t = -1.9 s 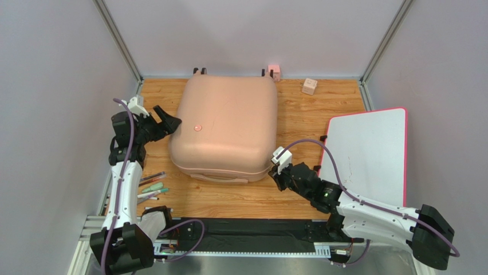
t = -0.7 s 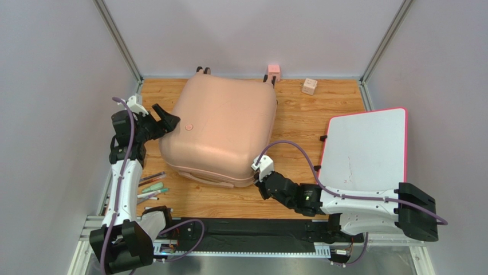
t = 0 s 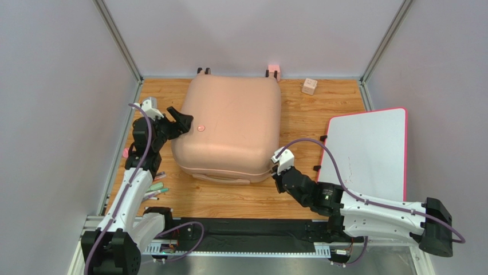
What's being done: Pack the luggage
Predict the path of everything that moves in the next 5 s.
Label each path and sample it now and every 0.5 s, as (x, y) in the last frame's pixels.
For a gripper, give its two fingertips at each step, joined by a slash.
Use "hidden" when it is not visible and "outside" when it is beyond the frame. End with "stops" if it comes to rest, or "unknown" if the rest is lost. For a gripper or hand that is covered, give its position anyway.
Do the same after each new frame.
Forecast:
robot's right gripper: (272, 173)/(272, 173) (268, 172)/(269, 172) (267, 181)/(279, 174) (263, 175)/(274, 169) (270, 171)/(270, 171) (269, 172)/(269, 172) (264, 176)/(264, 176) (252, 180)/(252, 180) (236, 179)/(236, 179) (224, 178)/(224, 178) (223, 177)/(223, 177)

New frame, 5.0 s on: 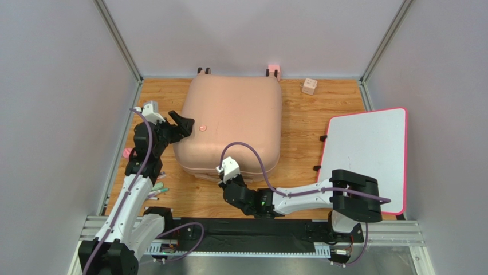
pink hard-shell suitcase: (230, 128) (245, 129) (254, 129) stops
robot's left gripper: (179, 127)/(194, 121) (198, 131)/(213, 128) (203, 133)/(218, 131) (203, 134)/(218, 131) (202, 135)/(217, 133) (193, 137)/(209, 134) (187, 145)/(198, 140) (190, 144)/(200, 139) (192, 142)/(201, 137) (200, 138)/(203, 137) (203, 138)/(204, 138)
robot's right gripper: (223, 177)/(223, 177) (250, 179)/(250, 179) (253, 182)/(253, 182) (224, 185)/(224, 185) stops

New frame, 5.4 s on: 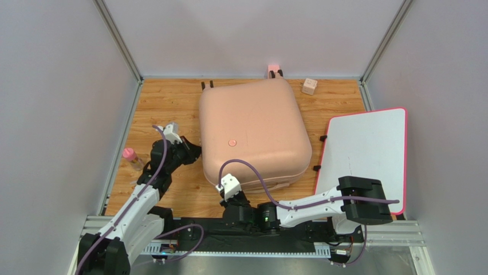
pink hard-shell suitcase: (254, 135) (255, 136) (258, 140) (258, 145) (259, 148) (259, 149) (262, 149) (265, 148) (269, 142) (271, 138) (271, 138)
robot's left gripper: (203, 148)/(203, 148) (205, 150)/(205, 150) (208, 152)/(208, 152) (208, 154)/(208, 154) (208, 155)/(208, 155) (207, 155)/(207, 155) (206, 157)/(206, 157) (210, 161)/(210, 161) (216, 161)/(216, 161) (207, 148)/(212, 147) (211, 137)/(216, 136)
robot's right gripper: (225, 194)/(225, 194) (225, 197)/(225, 197) (222, 200)/(222, 200) (215, 202)/(215, 202) (208, 202)/(208, 202) (206, 200)/(206, 200) (208, 201)/(208, 201) (217, 203)/(217, 203) (227, 197)/(227, 197) (228, 193)/(228, 193) (228, 192)/(228, 192)

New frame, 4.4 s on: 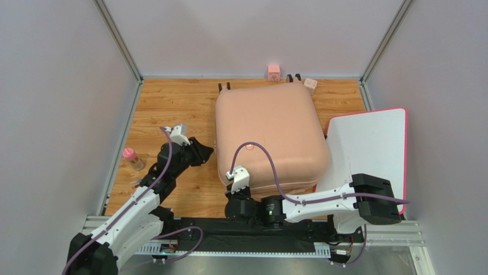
pink hard-shell suitcase: (271, 138) (271, 138) (271, 137) (272, 136) (272, 137) (270, 137) (269, 137) (268, 138) (267, 137) (265, 132) (263, 129)
robot's left gripper: (208, 150)/(212, 149) (211, 138)/(216, 136) (213, 136)/(218, 134) (220, 131)/(221, 130) (218, 132)/(218, 132) (216, 138)/(216, 138) (210, 141)/(214, 139) (190, 150)/(202, 147) (200, 169)/(208, 170) (206, 173)/(213, 177) (207, 171)/(215, 176)
robot's right gripper: (228, 193)/(228, 193) (228, 193)/(228, 193) (228, 192)/(228, 192) (228, 189)/(228, 189) (226, 188)/(226, 188) (221, 187)/(221, 187) (211, 194)/(223, 187) (244, 205)/(259, 195) (248, 200)/(263, 189) (251, 185)/(256, 182) (250, 185)/(254, 182)

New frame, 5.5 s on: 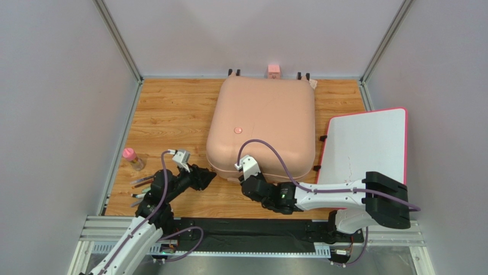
robot's left gripper: (208, 170)/(216, 173) (211, 167)/(215, 169) (210, 165)/(210, 165) (209, 163)/(209, 163) (207, 159)/(207, 159) (202, 155)/(202, 155) (201, 150)/(201, 150) (202, 144)/(202, 144) (205, 137)/(205, 137) stops
robot's right gripper: (247, 184)/(251, 181) (243, 183)/(247, 181) (242, 183)/(246, 180) (243, 183)/(246, 181) (242, 183)/(245, 181) (236, 182)/(239, 180) (237, 182)/(239, 181) (237, 182)/(239, 181) (237, 182)/(239, 181) (239, 182)/(242, 180) (237, 184)/(246, 179)

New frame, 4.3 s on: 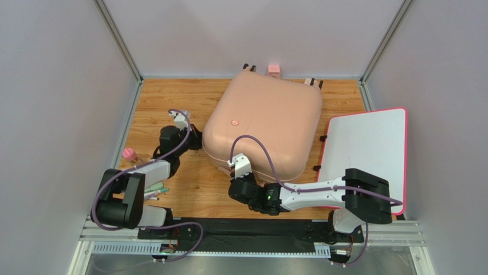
pink hard-shell suitcase: (264, 126) (264, 127) (265, 127) (264, 127) (263, 129) (263, 135) (266, 141) (269, 144) (272, 145) stops
robot's left gripper: (207, 135)/(207, 135) (208, 136)/(208, 136) (208, 137)/(208, 137) (207, 138)/(207, 138) (205, 138)/(205, 138) (205, 145)/(205, 145) (210, 148)/(210, 148) (216, 147)/(216, 147) (218, 146)/(218, 146) (221, 142)/(221, 142) (220, 142)/(220, 142)
robot's right gripper: (238, 182)/(240, 180) (240, 182)/(243, 180) (236, 184)/(247, 177) (234, 183)/(242, 175) (229, 181)/(230, 181) (230, 191)/(231, 190) (233, 199)/(233, 198) (235, 201)/(235, 200) (235, 202)/(235, 201) (234, 201)/(235, 200) (229, 214)/(236, 200)

